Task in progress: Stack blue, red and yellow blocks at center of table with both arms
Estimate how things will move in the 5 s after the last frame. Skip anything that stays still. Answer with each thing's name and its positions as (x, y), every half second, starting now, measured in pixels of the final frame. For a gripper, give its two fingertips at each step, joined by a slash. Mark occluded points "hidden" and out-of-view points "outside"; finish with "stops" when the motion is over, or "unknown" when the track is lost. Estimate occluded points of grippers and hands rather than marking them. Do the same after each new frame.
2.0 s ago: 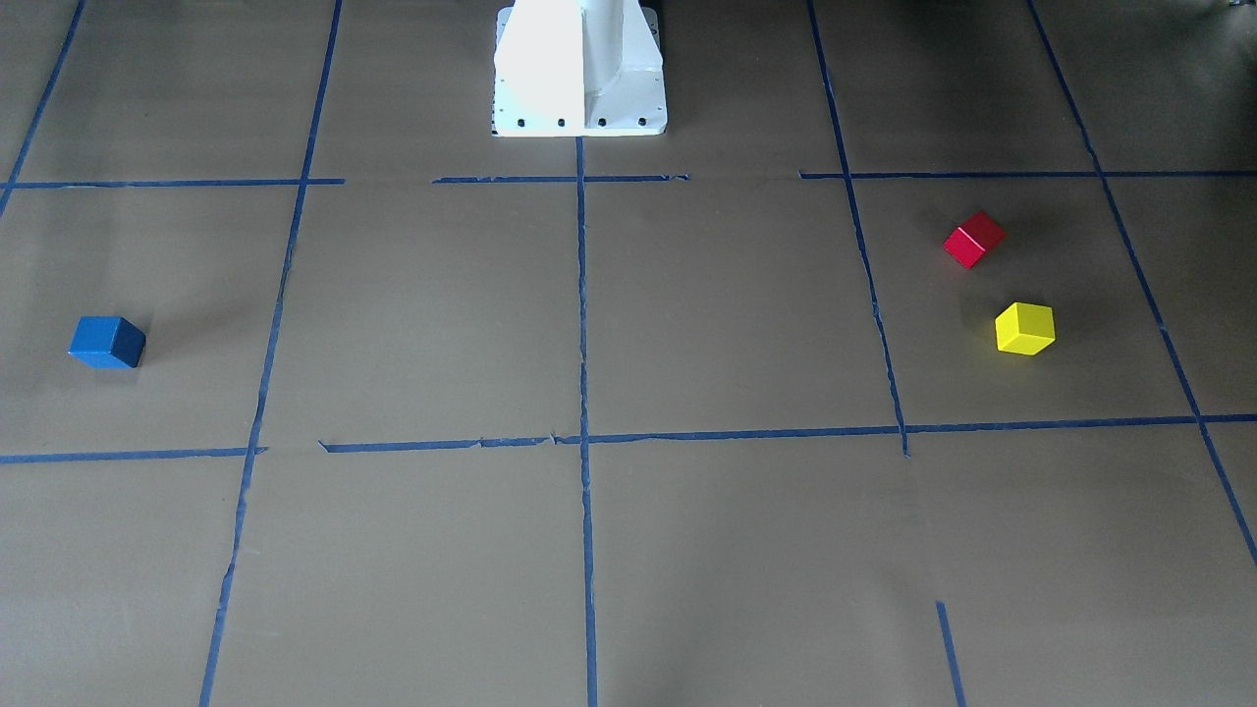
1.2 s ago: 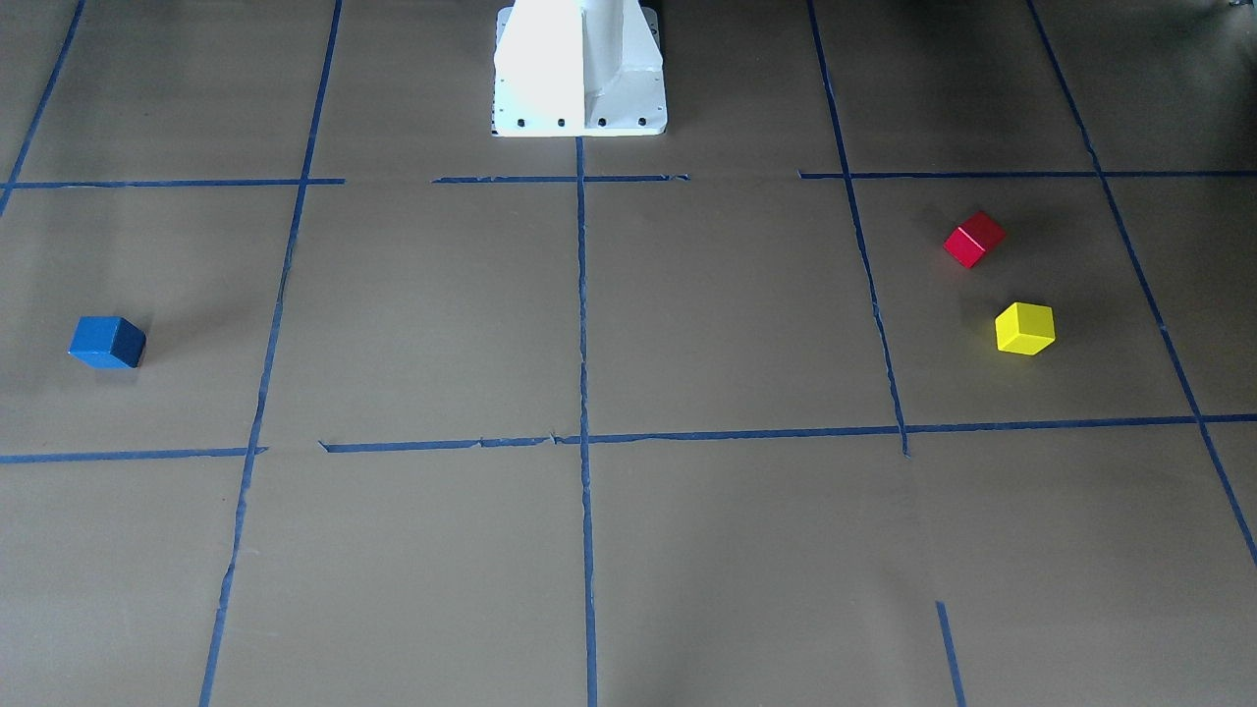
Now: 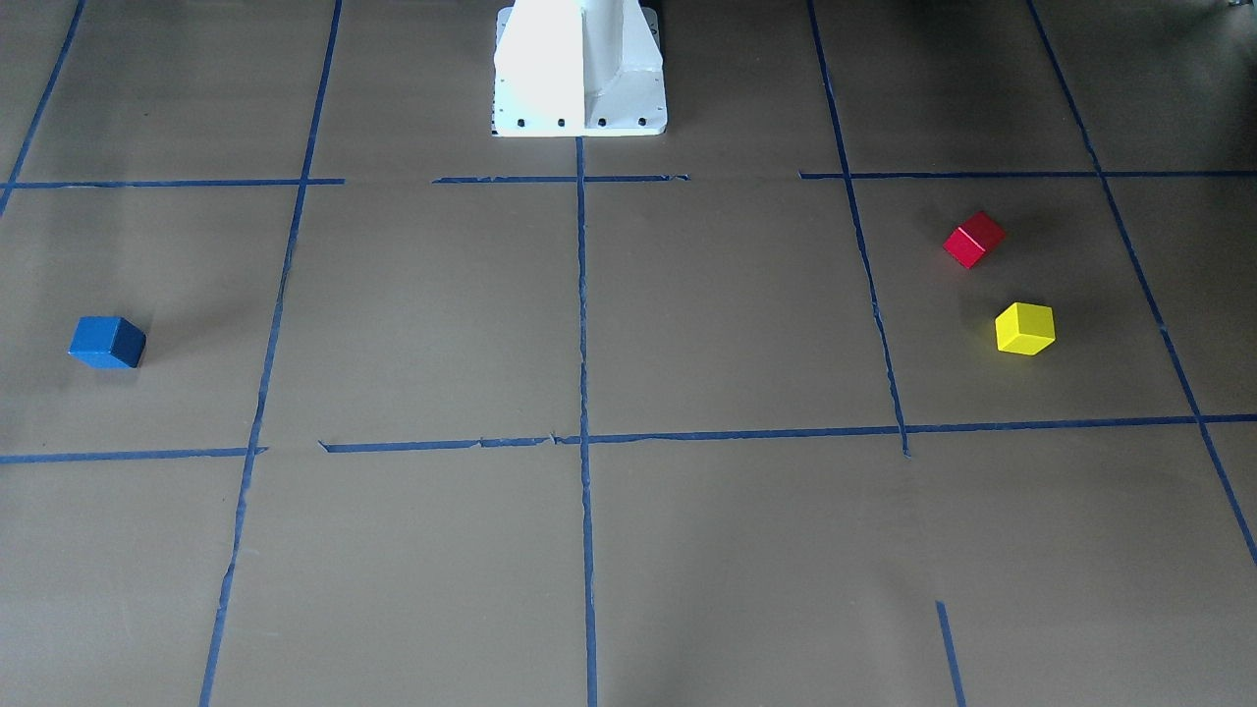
blue block: (108, 342) (108, 342) (108, 342) (108, 342) (110, 344) (151, 342) (404, 322) (573, 308) stops
robot's left gripper: outside outside outside outside outside outside outside outside outside outside/(1248, 188) (1230, 228)/(1160, 199)
robot's right gripper: outside (5, 280)/outside (100, 333)/(27, 337) (128, 336)/(57, 339) (135, 339)/(87, 342) (265, 329)/(225, 333) (515, 296)/(476, 297) (596, 302)/(557, 301) (596, 299)/(559, 299) (602, 296)/(552, 297) (586, 279)/(517, 283)

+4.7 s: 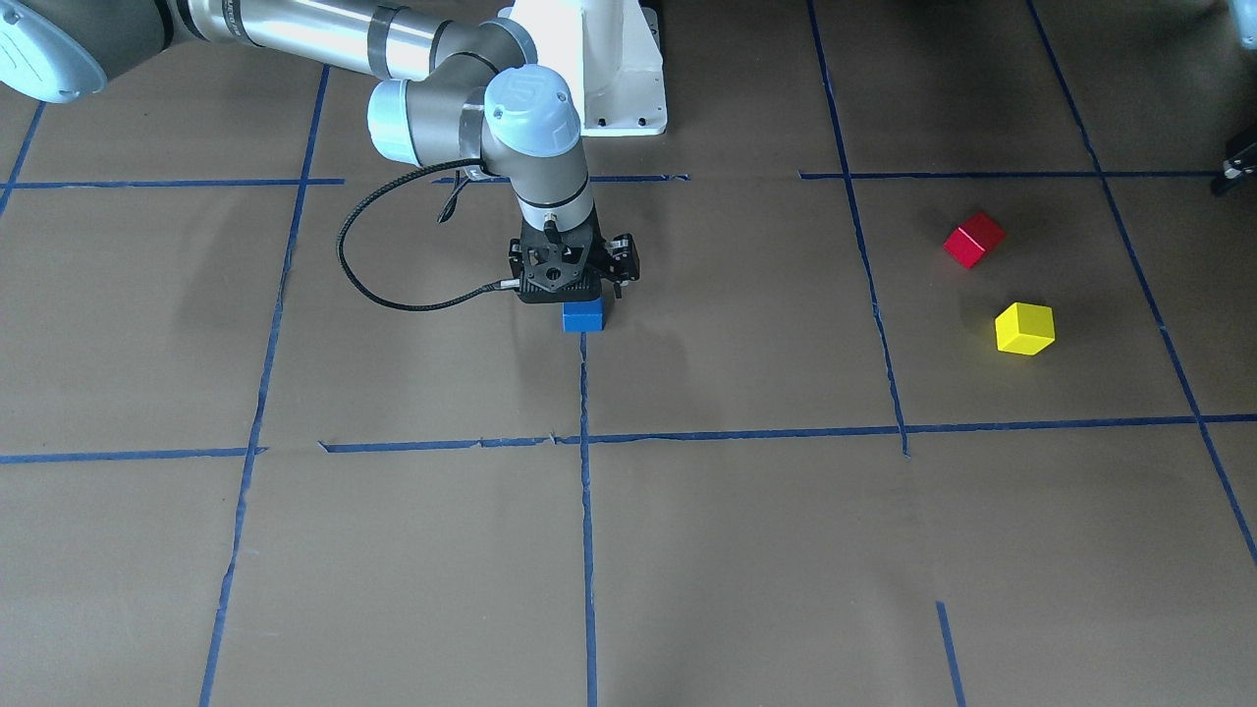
red block: (974, 240) (974, 240) (974, 240) (974, 240) (974, 240) (974, 240) (914, 238) (824, 235) (735, 232) (665, 251) (595, 270)
robot's left gripper: outside/(1217, 190) (1192, 235)/(1124, 206) (1070, 252)/(1009, 216) (1007, 252)/(956, 213) (997, 256)/(949, 215) (994, 255)/(949, 216) (983, 252)/(953, 226) (922, 258)/(890, 235) (737, 239)/(698, 223) (628, 272)/(586, 264) (591, 280)/(550, 277)
robot's right gripper: (607, 292)/(549, 294) (547, 268)/(476, 273) (462, 261)/(389, 270) (456, 265)/(383, 274) (457, 264)/(383, 274) (456, 264)/(384, 273) (453, 264)/(380, 273) (395, 261)/(321, 267) (322, 273)/(247, 276) (299, 278)/(223, 280) (298, 279)/(222, 280)

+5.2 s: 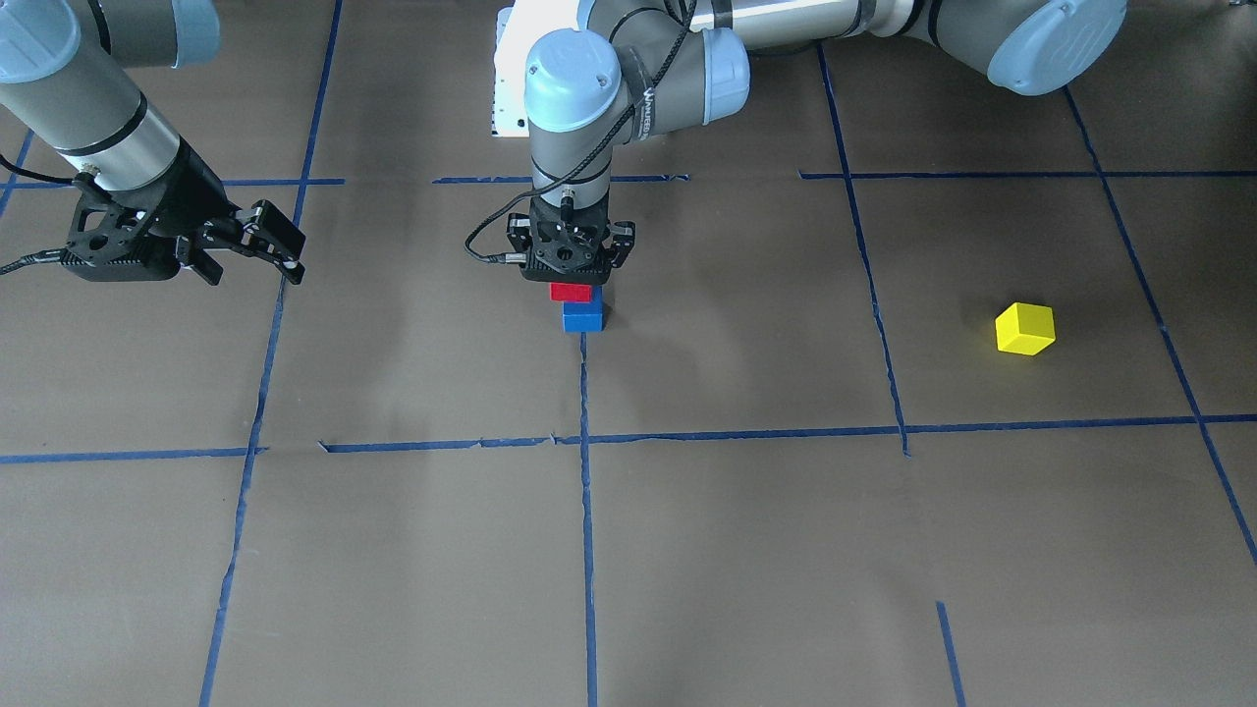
robot's left gripper: (592, 284)/(551, 282) (604, 296)/(563, 295) (606, 294)/(564, 293) (604, 290)/(563, 288) (601, 288)/(560, 286) (601, 288)/(560, 286) (610, 281)/(543, 277) (679, 259)/(603, 246) (900, 272)/(824, 252) (1055, 305)/(985, 282) (1070, 321)/(1004, 303)
robot's right gripper: (297, 279)/(221, 280) (296, 280)/(220, 281) (298, 279)/(222, 281) (298, 279)/(222, 281) (298, 279)/(222, 281) (297, 280)/(221, 281) (296, 280)/(220, 281) (293, 281)/(216, 282) (266, 276)/(190, 275) (242, 265)/(165, 265) (242, 263)/(164, 263)

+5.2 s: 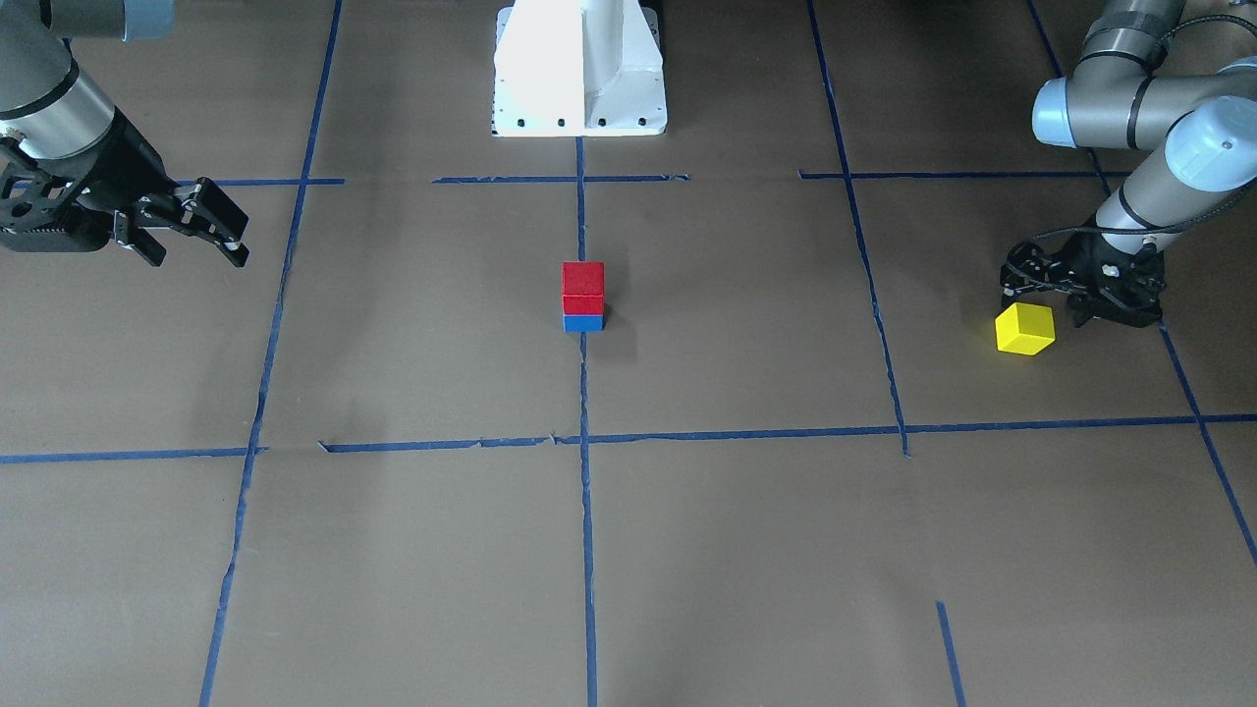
yellow block: (1025, 328) (1025, 328) (991, 322) (889, 302) (788, 283) (674, 267) (624, 263) (604, 266) (585, 269) stops
robot's left gripper: (1070, 323)/(1004, 305) (1063, 335)/(998, 320) (1050, 339)/(1004, 329) (1006, 335)/(966, 326) (815, 291)/(771, 284) (659, 263)/(614, 262) (614, 276)/(569, 279) (611, 277)/(567, 281) stops

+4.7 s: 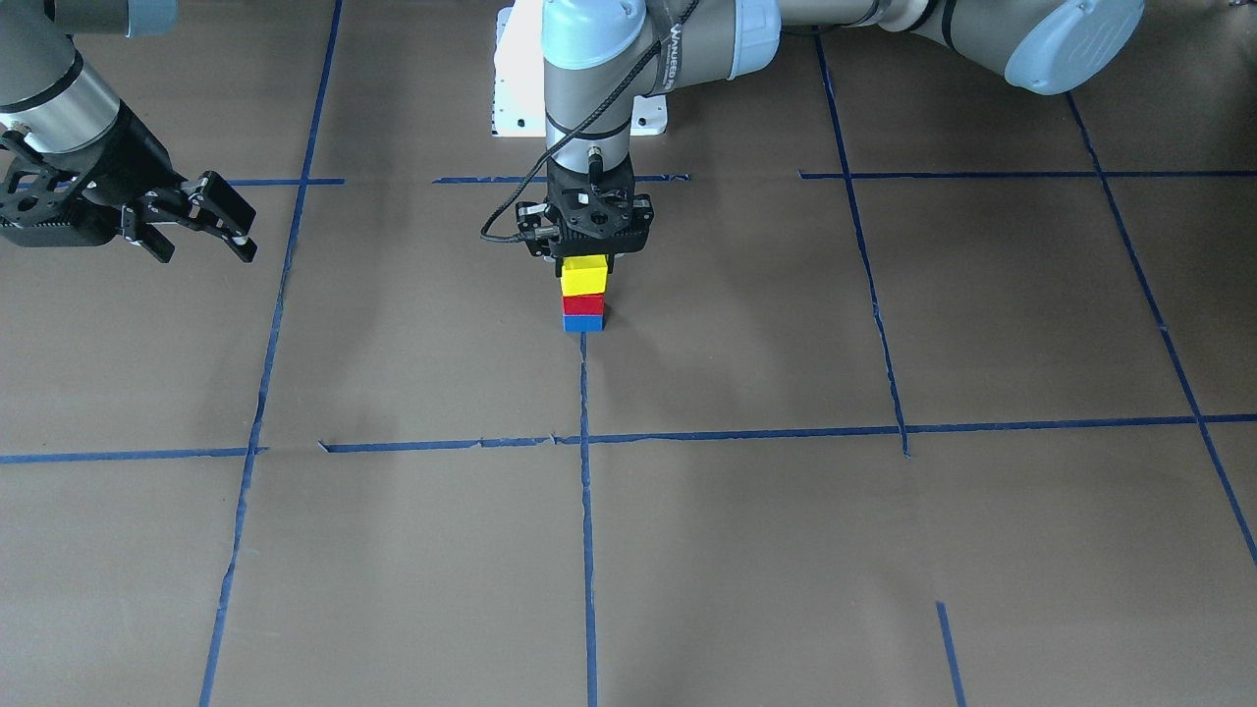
robot's left gripper: (604, 271)/(560, 275) (604, 271)/(561, 274) (602, 270)/(559, 273) (612, 265)/(549, 270) (624, 243)/(548, 245) (774, 195)/(694, 185) (1080, 201)/(992, 180) outside/(1213, 162) outside outside outside
robot's right gripper: (250, 258)/(173, 259) (250, 260)/(173, 260) (250, 261)/(173, 261) (250, 262)/(173, 262) (247, 261)/(170, 261) (157, 275)/(74, 276) outside outside outside outside outside

